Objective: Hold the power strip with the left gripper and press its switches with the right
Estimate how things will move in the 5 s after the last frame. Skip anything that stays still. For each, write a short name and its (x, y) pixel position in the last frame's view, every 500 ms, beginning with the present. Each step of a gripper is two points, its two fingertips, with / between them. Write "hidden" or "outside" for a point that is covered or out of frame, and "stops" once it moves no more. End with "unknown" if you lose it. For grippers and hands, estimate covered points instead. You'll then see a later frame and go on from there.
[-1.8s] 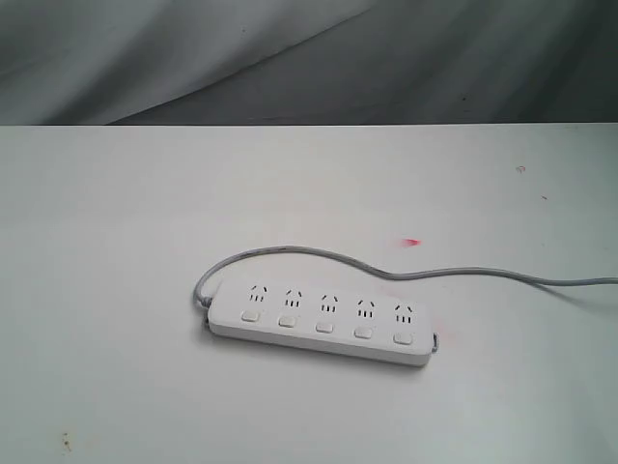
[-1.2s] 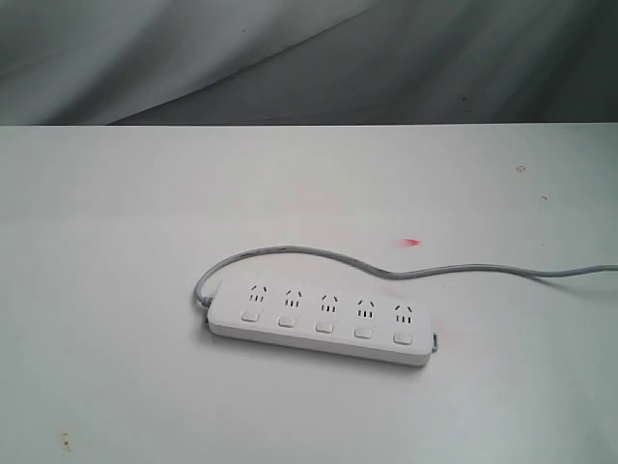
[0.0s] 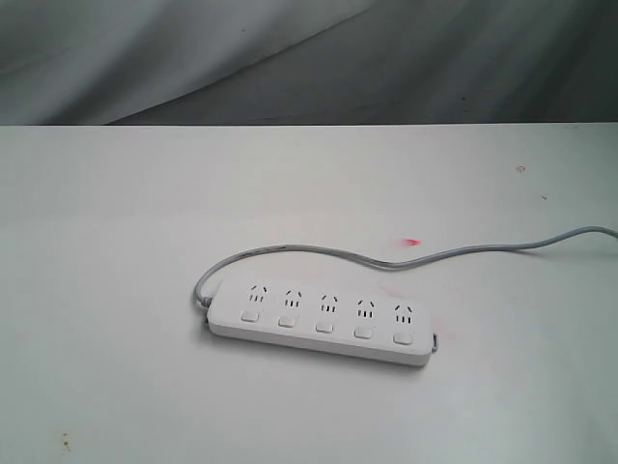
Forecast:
robot's left gripper: outside outside (133, 101)/(133, 101) (124, 227)/(124, 227) (135, 230)/(135, 231) (165, 265)/(165, 265) (205, 267)/(205, 268) (220, 258)/(202, 324) (226, 239)/(203, 298) (236, 261)/(213, 317) (252, 261)/(228, 314)

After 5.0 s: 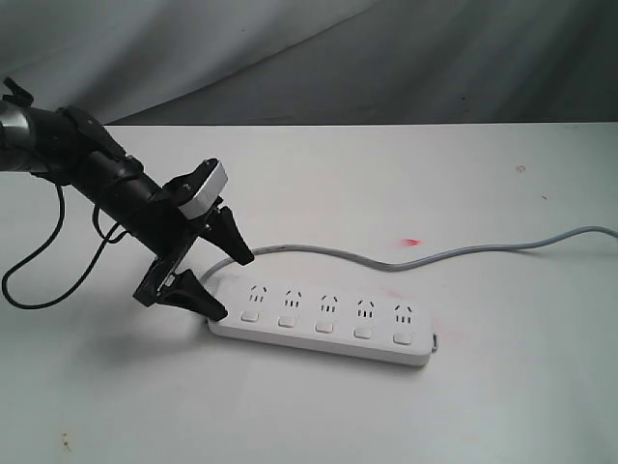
robot's left gripper: (252, 261)/(228, 314) (249, 277)/(222, 328) (247, 284)/(223, 330) stops
robot's right gripper: outside outside outside outside outside outside outside outside outside (536, 69)/(536, 69) (360, 187)/(361, 186)

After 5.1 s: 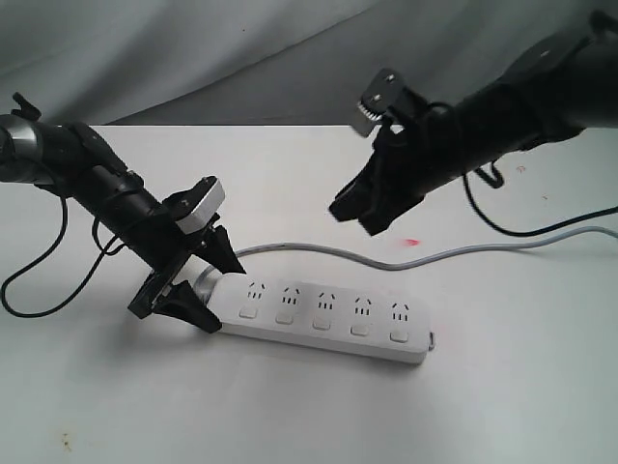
robot's right gripper: (334, 213)/(340, 204) (262, 253)/(287, 210) (241, 268)/(263, 223) (237, 282)/(258, 238) (233, 302)/(254, 256) (240, 308)/(260, 263) (246, 310)/(267, 265) (244, 312)/(266, 268) (234, 314)/(259, 270) (232, 257)/(256, 206) (263, 302)/(285, 252)

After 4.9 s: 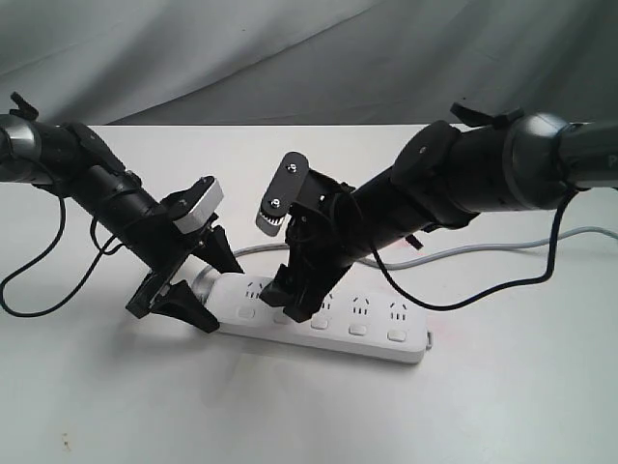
robot's right gripper: (263, 298)/(285, 247) (268, 313)/(292, 265) (275, 318)/(300, 271) (279, 321)/(307, 276) (278, 326)/(307, 281) (297, 327)/(328, 288) (303, 294)/(331, 248) (318, 287)/(345, 239) (314, 313)/(339, 268) (310, 320)/(336, 277) (312, 321)/(339, 278)

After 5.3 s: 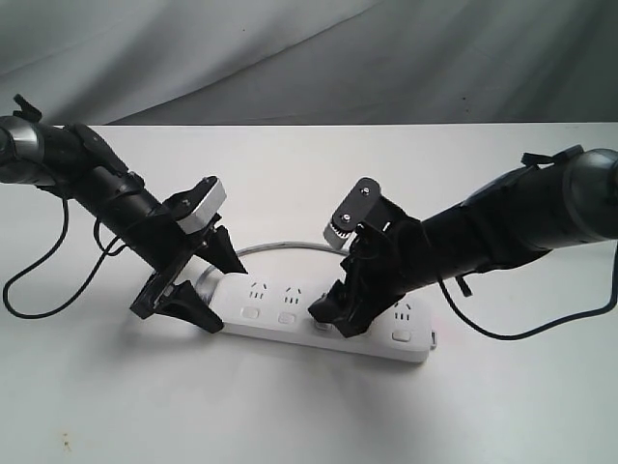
robot's right gripper: (315, 320)/(342, 277) (319, 326)/(348, 284) (326, 289)/(355, 241) (347, 308)/(376, 260) (349, 315)/(378, 267) (349, 328)/(378, 283) (353, 323)/(383, 279) (347, 330)/(378, 288) (352, 335)/(384, 294) (356, 339)/(390, 300) (357, 318)/(390, 276)

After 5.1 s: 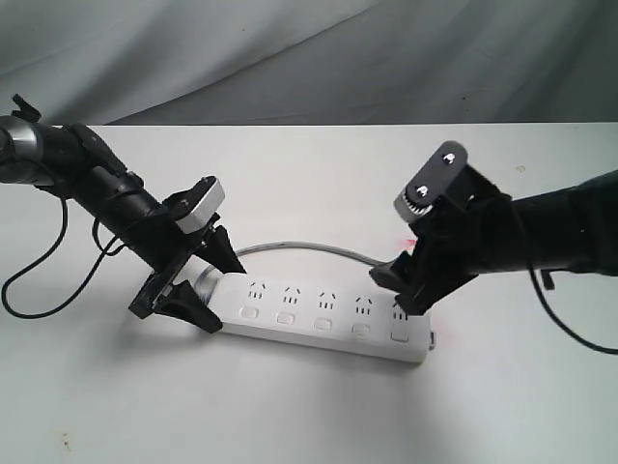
robot's right gripper: (367, 285)/(402, 241) (387, 335)/(411, 286) (380, 329)/(406, 284) (386, 323)/(414, 279) (386, 326)/(414, 283) (386, 314)/(414, 270) (387, 326)/(415, 283) (384, 337)/(413, 297) (392, 348)/(425, 312) (407, 269)/(449, 232) (455, 121)/(522, 75)

